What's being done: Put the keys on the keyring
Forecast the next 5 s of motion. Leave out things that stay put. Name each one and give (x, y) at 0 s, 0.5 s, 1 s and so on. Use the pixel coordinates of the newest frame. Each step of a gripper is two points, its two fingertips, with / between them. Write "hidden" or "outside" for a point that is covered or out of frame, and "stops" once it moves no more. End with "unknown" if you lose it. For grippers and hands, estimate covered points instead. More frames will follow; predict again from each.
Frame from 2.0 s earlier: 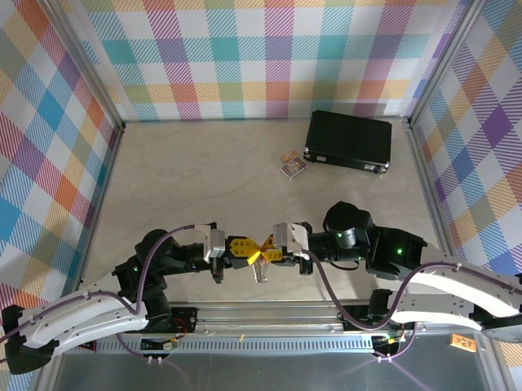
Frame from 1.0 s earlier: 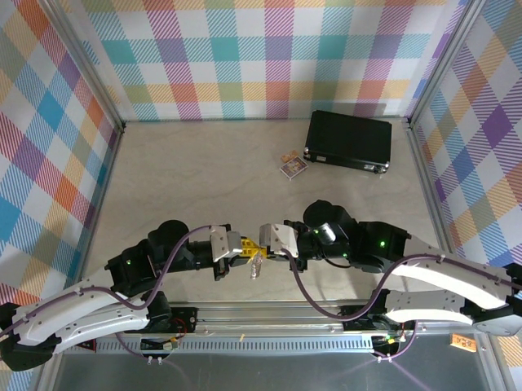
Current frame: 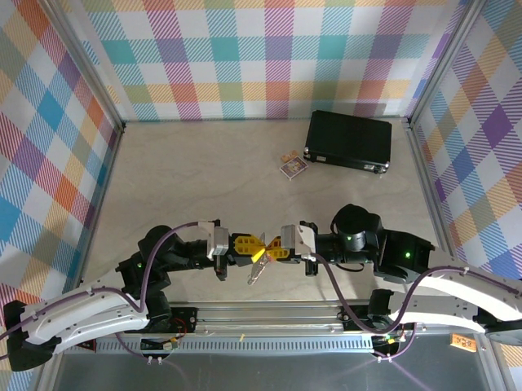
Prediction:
key with red tag: (268, 255) (263, 255) (260, 255) (261, 253) (262, 254) (264, 253) (267, 250) (268, 247) (269, 246) stops
robot's right gripper: (268, 251)/(268, 250) (262, 253)/(262, 252) (261, 252)/(261, 246) (263, 258)/(264, 243) (266, 261)/(268, 248) (262, 264)/(263, 252) (263, 255)/(263, 251) (264, 248)/(264, 247) (267, 245)/(267, 244) (267, 245)/(267, 244) (268, 241)/(269, 240)

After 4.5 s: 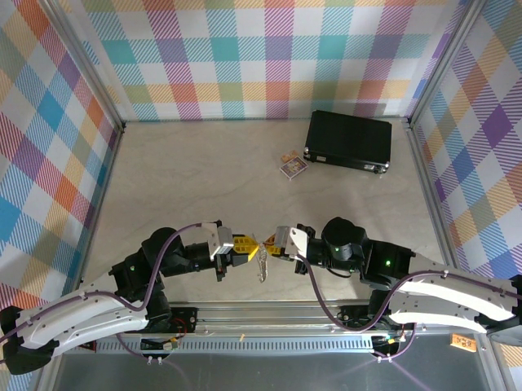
metal keyring holder: (261, 258) (263, 257) (261, 252) (267, 221) (261, 209) (253, 205) (244, 201) (244, 200) (256, 204) (254, 217) (258, 226)
robot's left gripper: (257, 244)/(258, 245) (260, 244)/(260, 245) (255, 235)/(260, 247) (228, 220)/(249, 247) (226, 221)/(248, 243) (226, 222)/(248, 243) (224, 222)/(247, 242) (223, 222)/(246, 241) (221, 221)/(244, 240) (223, 220)/(246, 240) (228, 222)/(251, 242)
robot's right gripper: (267, 245)/(267, 244) (268, 241)/(269, 240) (267, 233)/(267, 232) (274, 211)/(274, 210) (261, 195)/(261, 194) (248, 190)/(248, 189) (243, 188)/(244, 187) (249, 197)/(249, 196) (260, 210)/(260, 209) (266, 231)/(266, 231) (271, 251)/(271, 250)

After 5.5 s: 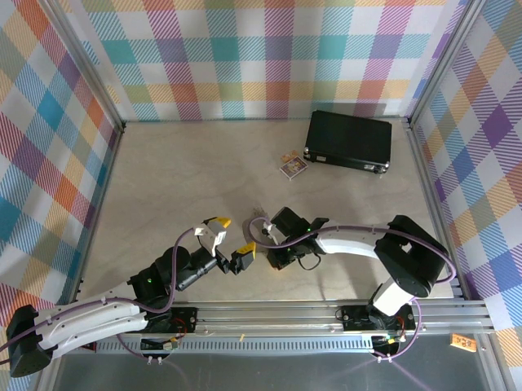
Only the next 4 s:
robot's left gripper: (230, 221)/(253, 242) (231, 220)/(254, 241) (225, 204)/(253, 219) (179, 189)/(211, 189) (148, 203)/(179, 195) (153, 203)/(183, 196) (156, 198)/(184, 192) (160, 195)/(188, 191) (161, 194)/(189, 190)
robot's right gripper: (271, 262)/(271, 262) (269, 266)/(279, 260) (285, 233)/(309, 220) (330, 207)/(360, 203) (345, 208)/(375, 207) (350, 206)/(379, 206) (345, 190)/(374, 190) (349, 187)/(377, 189) (348, 187)/(376, 188)

